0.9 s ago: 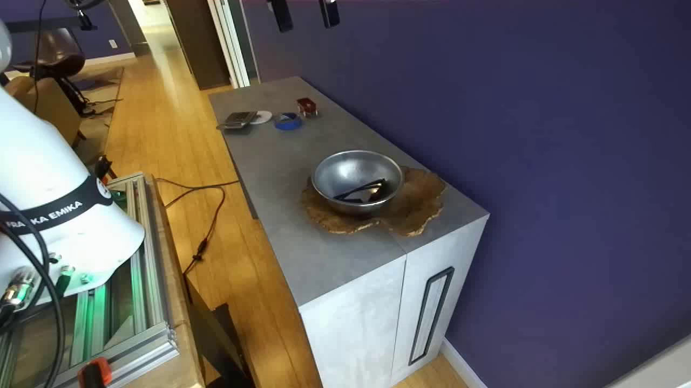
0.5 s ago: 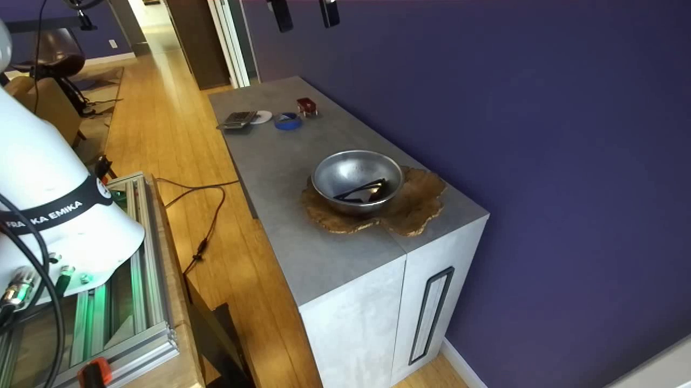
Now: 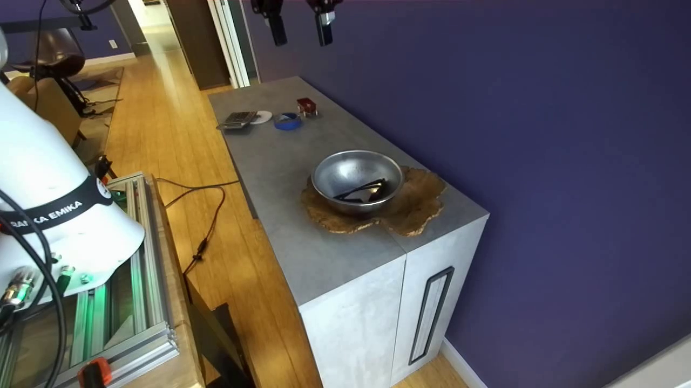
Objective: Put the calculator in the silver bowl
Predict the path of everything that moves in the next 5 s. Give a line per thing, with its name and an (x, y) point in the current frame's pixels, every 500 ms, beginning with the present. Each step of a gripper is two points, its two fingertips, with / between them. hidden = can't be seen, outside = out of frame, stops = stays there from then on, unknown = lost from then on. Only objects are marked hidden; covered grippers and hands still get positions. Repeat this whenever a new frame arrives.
gripper: (328, 44)/(286, 45) (281, 96)/(247, 86) (262, 110)/(232, 96) (263, 103)/(235, 85) (270, 109)/(246, 88) (270, 111)/(246, 90) (247, 134)/(228, 109) (243, 136)/(226, 110) (238, 136)/(225, 110) (227, 140)/(215, 114) (225, 136)/(215, 111)

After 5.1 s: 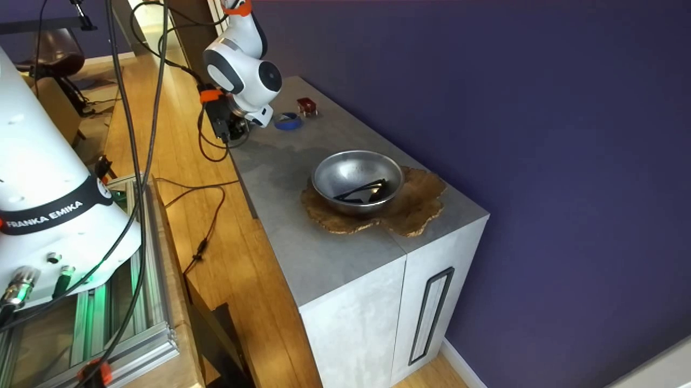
gray calculator: hidden hidden (238, 121) (237, 120) (226, 108) hidden (262, 99) (284, 101) (322, 121) (344, 140) (349, 157)
gripper: (225, 136)/(215, 111) (233, 135)/(226, 110) (236, 133)/(230, 115) (233, 126)/(231, 121) (222, 109)/(220, 104) (248, 100)/(247, 96) (260, 102)/(259, 97) (275, 106)/(275, 100) (317, 124)/(317, 118) (326, 144)/(327, 137) (331, 161)/(333, 154)

